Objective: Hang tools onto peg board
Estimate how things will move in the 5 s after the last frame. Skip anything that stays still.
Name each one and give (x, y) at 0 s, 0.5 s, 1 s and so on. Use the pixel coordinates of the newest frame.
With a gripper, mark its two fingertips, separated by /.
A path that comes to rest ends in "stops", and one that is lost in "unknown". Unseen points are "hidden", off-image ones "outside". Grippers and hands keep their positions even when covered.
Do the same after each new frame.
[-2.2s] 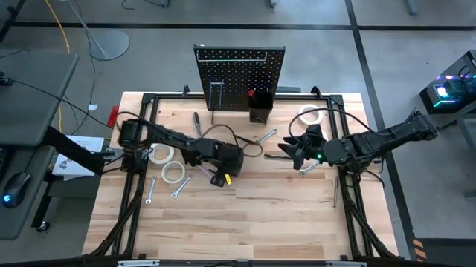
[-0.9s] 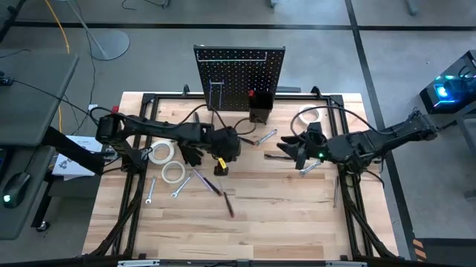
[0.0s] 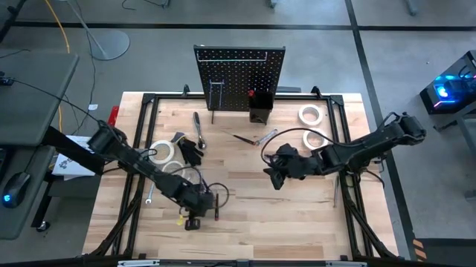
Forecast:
black screwdriver with red cap: (217, 202) (220, 200) hidden hidden hidden (180, 154) (189, 146) (205, 132) (221, 119) (228, 118) (226, 122)
robot's left gripper: (204, 214)/(204, 214) (221, 208)/(221, 208) (225, 200)/(225, 200) (212, 178)/(212, 178) (210, 184)/(210, 184) (207, 173)/(207, 173) (214, 154)/(214, 156) (225, 136)/(226, 145) (230, 114)/(228, 121) (241, 119)/(239, 128) (237, 119)/(237, 120)
robot's right gripper: (264, 170)/(268, 166) (282, 181)/(282, 181) (263, 188)/(264, 187) (247, 168)/(252, 160) (255, 172)/(256, 163) (266, 176)/(266, 175) (264, 171)/(264, 170) (243, 145)/(244, 143) (234, 127)/(234, 126) (231, 133)/(232, 132) (232, 133)/(232, 132)

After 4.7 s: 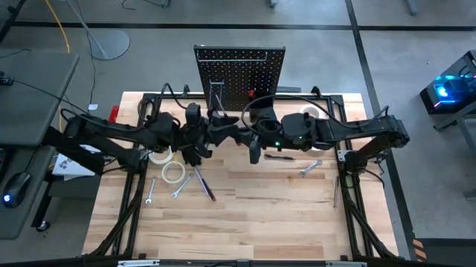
black screwdriver with red cap: (228, 121) (224, 123) (221, 126) (222, 128) (223, 130) (223, 129) (227, 127) (247, 107) (260, 98) (262, 97) (265, 99)
robot's left gripper: (238, 119)/(237, 125) (234, 115)/(234, 115) (230, 127)/(229, 126) (233, 131)/(233, 130) (234, 129)/(234, 129) (234, 129)/(234, 128) (235, 126)/(234, 124) (224, 120)/(223, 120) (214, 141)/(217, 147) (186, 137)/(191, 142) (216, 156)/(217, 160)
robot's right gripper: (232, 133)/(232, 132) (236, 136)/(238, 132) (249, 149)/(249, 134) (227, 144)/(226, 133) (223, 144)/(223, 137) (221, 141)/(221, 138) (226, 132)/(226, 131) (249, 108)/(249, 106) (265, 101)/(266, 100) (260, 91)/(261, 90) (263, 91)/(267, 89)

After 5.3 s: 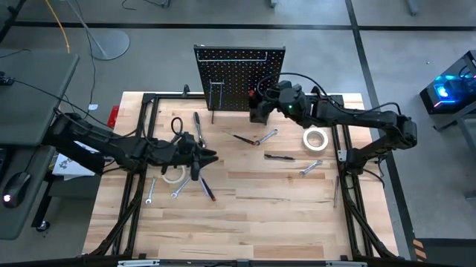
black screwdriver with red cap: (205, 185) (205, 185) hidden hidden hidden hidden hidden (222, 172) (236, 150) (244, 147) (255, 143)
purple pen: (202, 182) (202, 182) (195, 190) (185, 205) (175, 219) (166, 234) (158, 250) stops
silver wrench: (182, 186) (182, 186) (174, 196) (161, 213) (147, 231) (141, 239) (139, 241) stops
robot's left gripper: (217, 154)/(218, 158) (217, 158)/(218, 163) (202, 184)/(201, 190) (216, 189)/(210, 198) (209, 195)/(208, 197) (214, 191)/(213, 192) (218, 192)/(218, 194) (230, 183)/(230, 184) (243, 133)/(243, 135) (250, 133)/(250, 134) (250, 128)/(250, 129)
robot's right gripper: (260, 95)/(271, 90) (271, 118)/(280, 109) (275, 144)/(284, 137) (275, 156)/(284, 149) (275, 158)/(284, 151) (276, 157)/(285, 150) (276, 157)/(285, 149) (275, 157)/(283, 149) (254, 157)/(259, 146) (242, 150)/(246, 140) (242, 139)/(242, 138)

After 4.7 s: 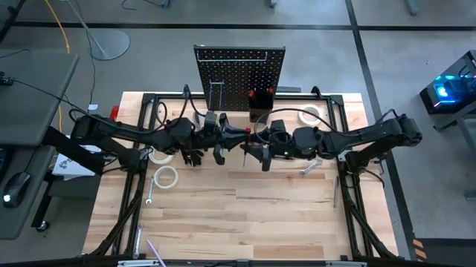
black screwdriver with red cap: (246, 148) (262, 140) (267, 130) (266, 119) (265, 107) (264, 103) stops
robot's left gripper: (250, 132)/(250, 134) (248, 125)/(248, 130) (229, 139)/(230, 144) (215, 139)/(215, 143) (210, 138)/(210, 143) (201, 173)/(201, 174) (175, 224)/(175, 224) (162, 237)/(162, 237) (162, 234)/(162, 234) (158, 245)/(158, 245) (154, 264)/(154, 264)
robot's right gripper: (241, 145)/(244, 137) (251, 139)/(251, 138) (271, 108)/(272, 108) (272, 82)/(273, 82) (262, 91)/(269, 88) (264, 99)/(273, 92) (270, 130)/(276, 123) (271, 158)/(271, 158) (270, 162)/(270, 162) stops

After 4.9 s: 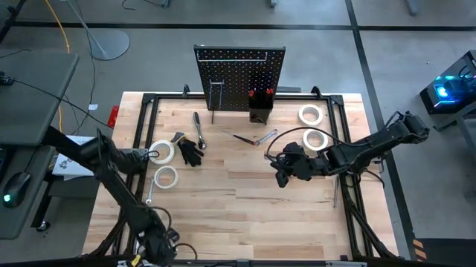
purple pen: hidden hidden hidden (156, 254) (156, 254) (156, 254) (176, 233) (191, 212) stops
robot's left gripper: (154, 264)/(154, 264) (158, 266)/(158, 266) (170, 251)/(170, 251) (154, 242)/(154, 242) (148, 258)/(148, 258) (152, 252)/(152, 252) (182, 223)/(181, 223) (194, 196)/(194, 196) (155, 221)/(155, 221) (139, 226)/(139, 226) (137, 229)/(137, 229)

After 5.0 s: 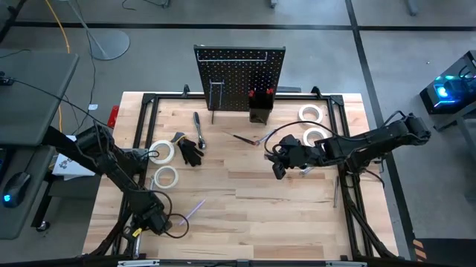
purple pen: (193, 212) (193, 212) (201, 202) (222, 186) (237, 178) stops
silver wrench: (138, 242) (152, 241) (187, 221) (228, 188) (236, 183) (234, 190) stops
robot's left gripper: (137, 229)/(137, 229) (148, 228)/(148, 228) (181, 212)/(181, 212) (217, 185)/(217, 185) (230, 183)/(230, 183) (232, 181)/(232, 181) (221, 180)/(221, 180) (222, 181)/(222, 181) (224, 181)/(224, 181) (224, 182)/(224, 182) (225, 185)/(225, 185)
robot's right gripper: (269, 158)/(269, 158) (269, 158)/(269, 158) (269, 158)/(269, 158) (269, 162)/(269, 162) (261, 169)/(261, 168) (254, 173)/(257, 168) (252, 172)/(256, 167) (252, 171)/(256, 166) (252, 169)/(256, 165) (252, 169)/(256, 165) (252, 182)/(256, 178)

